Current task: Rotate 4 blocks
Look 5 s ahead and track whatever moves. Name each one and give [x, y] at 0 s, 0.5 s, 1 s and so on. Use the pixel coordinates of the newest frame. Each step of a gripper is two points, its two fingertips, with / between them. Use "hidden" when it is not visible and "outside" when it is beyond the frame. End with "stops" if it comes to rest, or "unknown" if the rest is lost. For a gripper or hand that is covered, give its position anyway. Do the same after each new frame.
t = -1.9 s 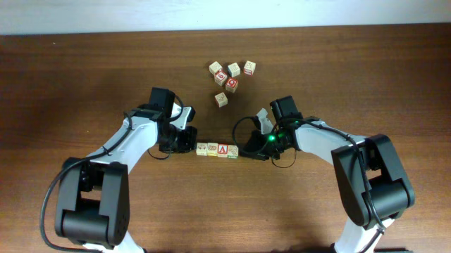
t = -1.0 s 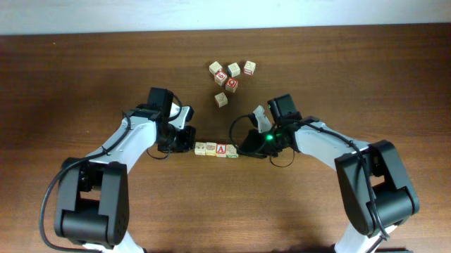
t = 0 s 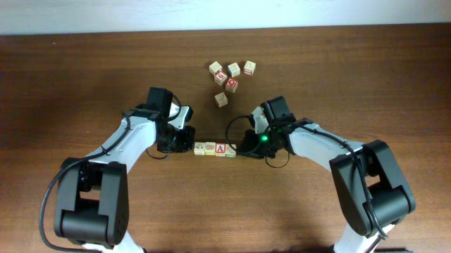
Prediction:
robot's right gripper: [237, 152]/[237, 152] [232, 156]/[232, 156] [225, 148]/[225, 148] [228, 154]/[228, 154] [236, 153]/[236, 153] [241, 156]/[249, 156] [252, 151]/[252, 151] [247, 150]/[247, 150] [247, 151]/[247, 151] [246, 151]/[246, 151] [241, 152]/[241, 152]

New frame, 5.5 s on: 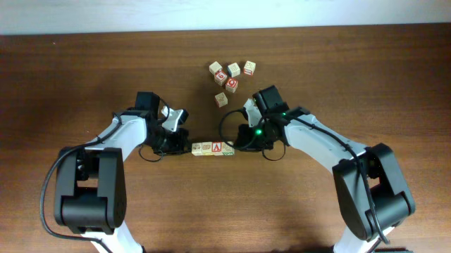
wooden picture block: [197, 149] [194, 148] [194, 148] [199, 148] [203, 149] [203, 149] [203, 149] [204, 150] [211, 150] stops
red letter A block: [217, 148] [211, 145] [206, 143] [203, 144] [199, 144] [199, 144] [199, 144] [202, 144] [209, 144] stops
green-edged wooden block: [228, 148] [221, 144] [214, 141] [207, 140] [199, 140] [198, 140] [198, 140] [201, 141] [209, 140] stops
robot's left gripper: [194, 150]/[194, 150] [191, 151]/[191, 151] [189, 151]/[189, 151] [194, 153]/[194, 153] [188, 148]/[188, 148] [188, 148]/[188, 148] [188, 148]/[188, 148] [194, 154]/[194, 154] [203, 150]/[203, 150] [142, 96]/[162, 95] [125, 95]/[159, 93]
robot's right gripper: [234, 147]/[234, 147] [225, 139]/[225, 139] [221, 138]/[221, 138] [200, 137]/[200, 137] [198, 135]/[199, 135] [196, 133]/[199, 132] [232, 127]/[234, 127] [236, 126]/[238, 126] [236, 126]/[238, 126] [289, 119]/[320, 116] [350, 143]/[399, 142]

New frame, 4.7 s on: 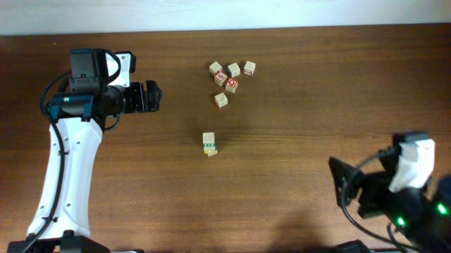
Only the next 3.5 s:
robot's left gripper: [125, 95]/[160, 93] [124, 95]/[159, 93] [124, 95]/[159, 93] [124, 95]/[159, 93] [113, 122]/[153, 125] [118, 157]/[157, 161] stops
robot's right gripper: [329, 156]/[373, 149] [341, 134]/[389, 128] [313, 155]/[350, 148] stops

